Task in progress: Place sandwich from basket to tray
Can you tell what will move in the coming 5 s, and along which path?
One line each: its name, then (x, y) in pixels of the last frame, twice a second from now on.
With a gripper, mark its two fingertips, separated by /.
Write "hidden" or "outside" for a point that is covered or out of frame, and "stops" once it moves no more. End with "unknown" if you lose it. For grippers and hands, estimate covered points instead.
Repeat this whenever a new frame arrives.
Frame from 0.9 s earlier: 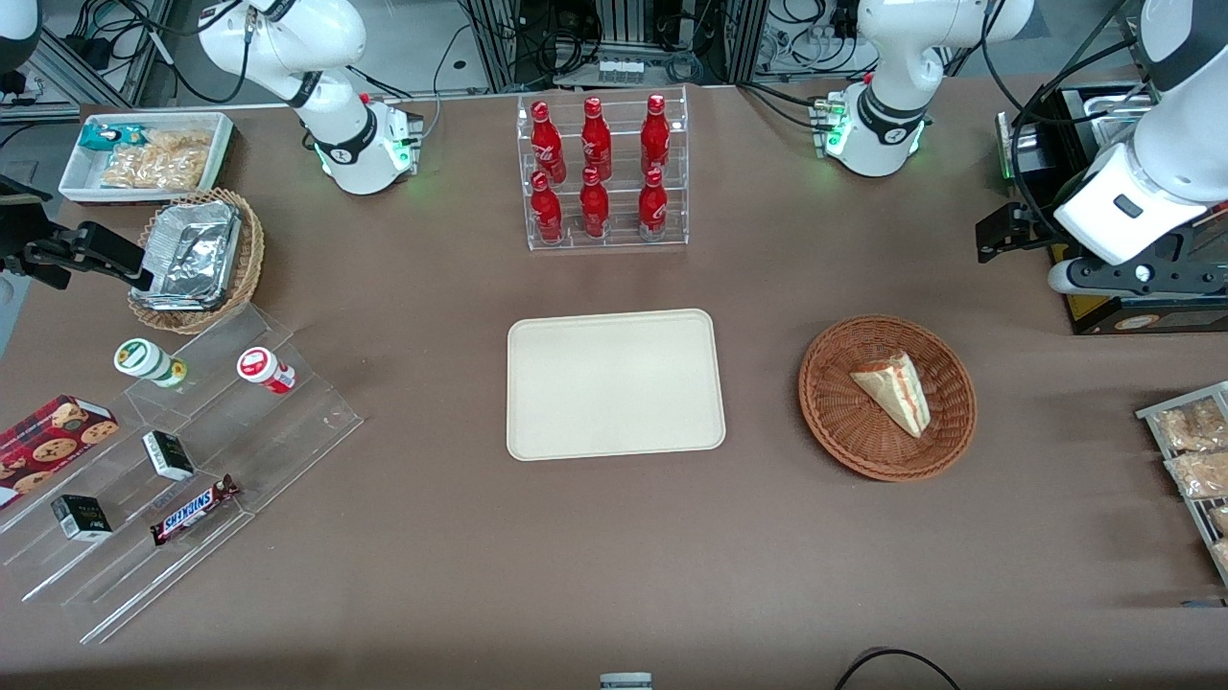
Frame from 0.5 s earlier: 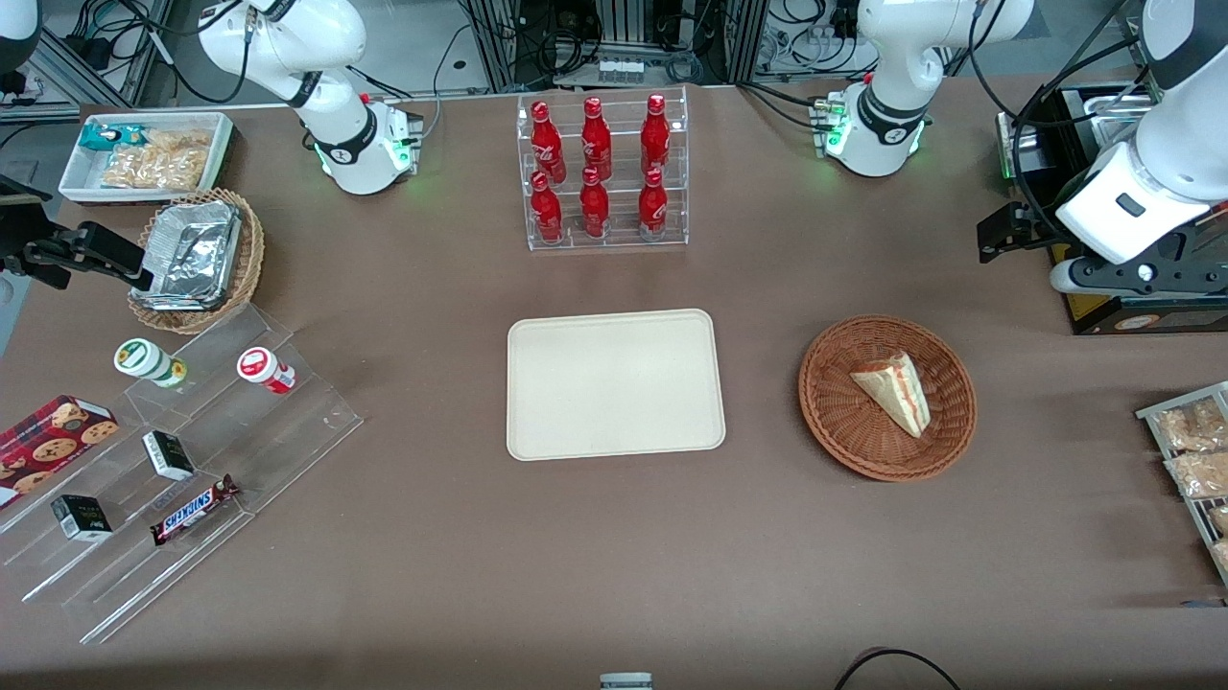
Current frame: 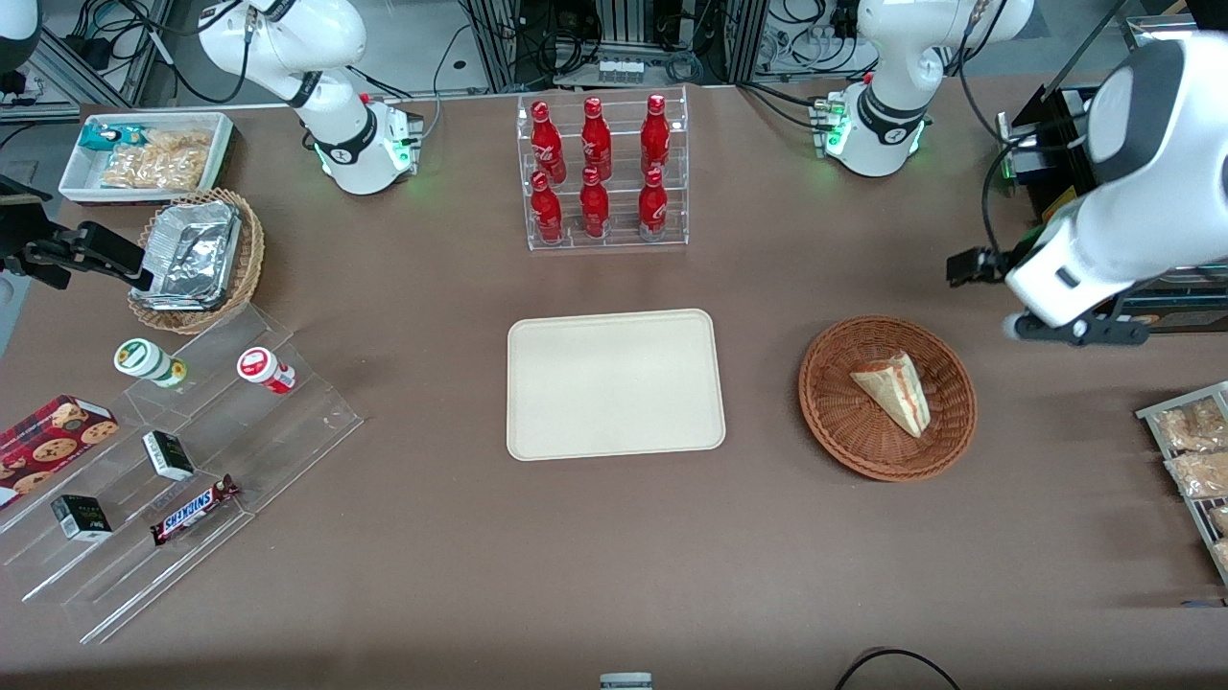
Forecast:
triangular sandwich: (894, 391) (894, 391) (894, 391) (894, 391) (894, 391) (865, 393) (832, 396) (797, 399) (702, 391) (641, 380) (622, 378)
gripper: (957, 279)/(1028, 282) (921, 333)/(984, 336) (898, 361)/(954, 354) (894, 378)/(933, 346) (884, 387)/(915, 351) (884, 385)/(902, 364) (886, 379)/(898, 370) (802, 367)/(811, 365) (696, 366)/(705, 365) (632, 353)/(640, 352) (616, 356)/(623, 355)

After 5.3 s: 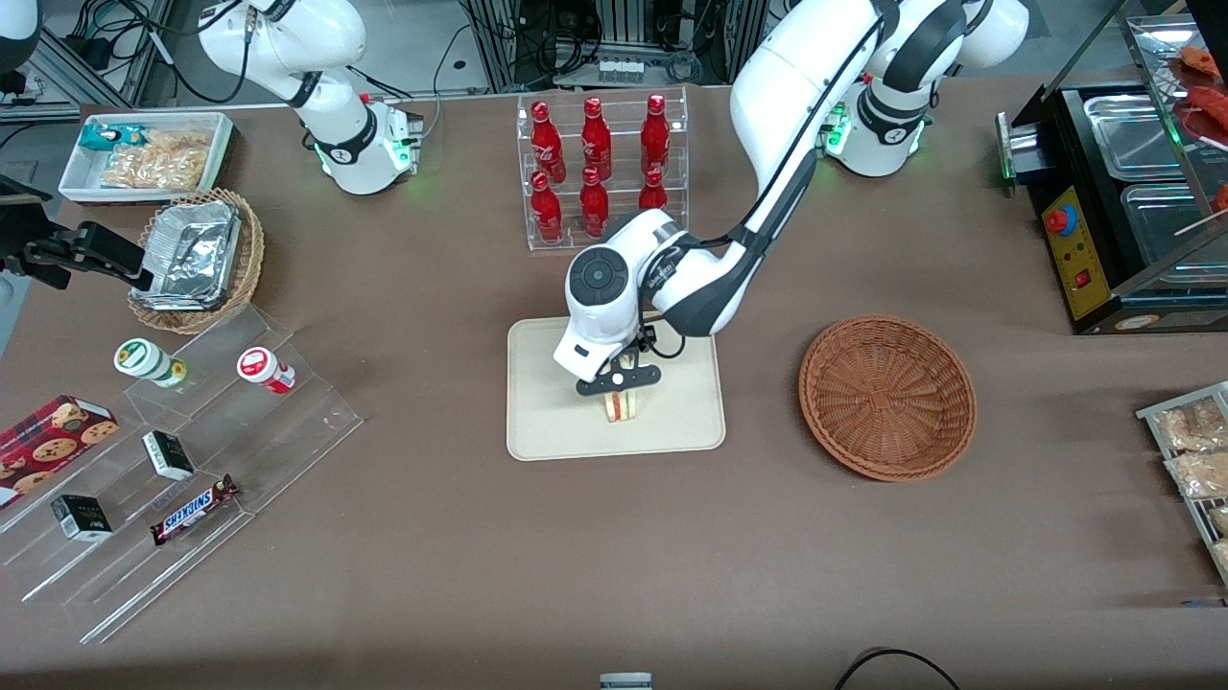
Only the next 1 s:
gripper: (600, 361)/(628, 355) (630, 359)/(686, 347) (734, 381)/(792, 365)

